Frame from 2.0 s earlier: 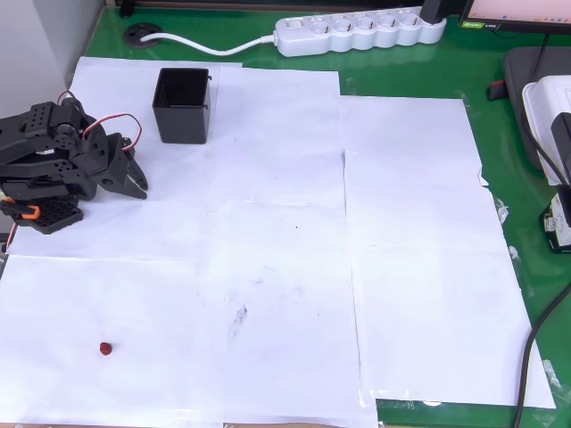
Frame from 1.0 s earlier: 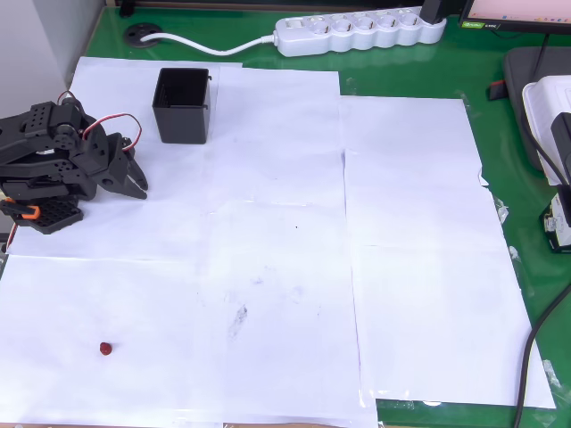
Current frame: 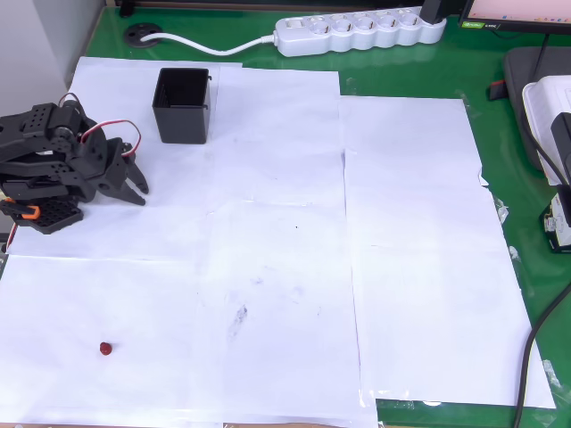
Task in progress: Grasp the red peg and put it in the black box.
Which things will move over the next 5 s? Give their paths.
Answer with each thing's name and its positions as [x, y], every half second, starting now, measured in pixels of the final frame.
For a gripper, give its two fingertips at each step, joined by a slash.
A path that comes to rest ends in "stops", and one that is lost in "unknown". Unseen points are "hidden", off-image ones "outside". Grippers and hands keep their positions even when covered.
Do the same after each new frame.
black robot gripper: [144, 203]/[147, 192] [125, 235]/[131, 226] [99, 282]/[109, 276] [80, 307]/[91, 302] [72, 324]/[84, 320] [70, 336]/[83, 331] [81, 334]/[94, 329] [82, 335]/[122, 315] [78, 343]/[139, 314] [77, 355]/[140, 324] [80, 360]/[143, 328]

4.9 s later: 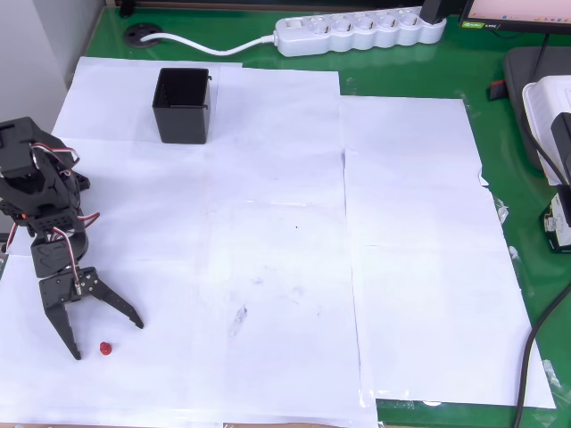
small red peg: [105, 349] [105, 349] [105, 349] [105, 349] [106, 348] [110, 346] [121, 342] [134, 336] [147, 331] [163, 156] [175, 17]
black robot gripper: [79, 358]/[142, 326] [85, 366]/[148, 333] [92, 364]/[154, 329] [99, 362]/[159, 326] [101, 358]/[160, 321] [103, 353]/[146, 328] [113, 349]/[131, 340] [127, 344]/[143, 335] [141, 339]/[155, 329] [161, 165]/[165, 151] [177, 26]/[173, 9]

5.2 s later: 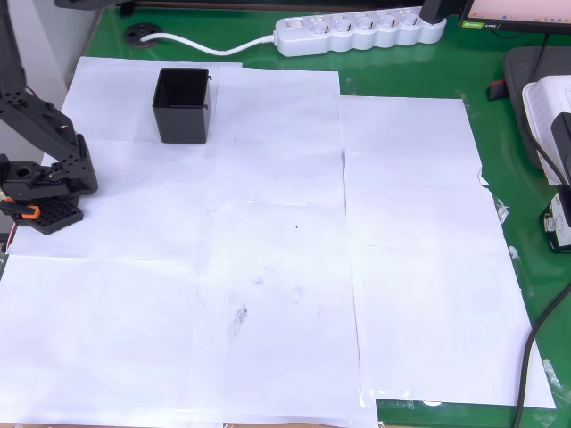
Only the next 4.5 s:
black robot gripper: outside [175, 47]/[178, 37] [175, 60]/[180, 49] [176, 82]/[184, 69] [175, 96]/[184, 82] [172, 98]/[181, 84] [178, 87]/[180, 78] [170, 150]/[170, 144] [160, 184]/[160, 175] [149, 199]/[150, 190]

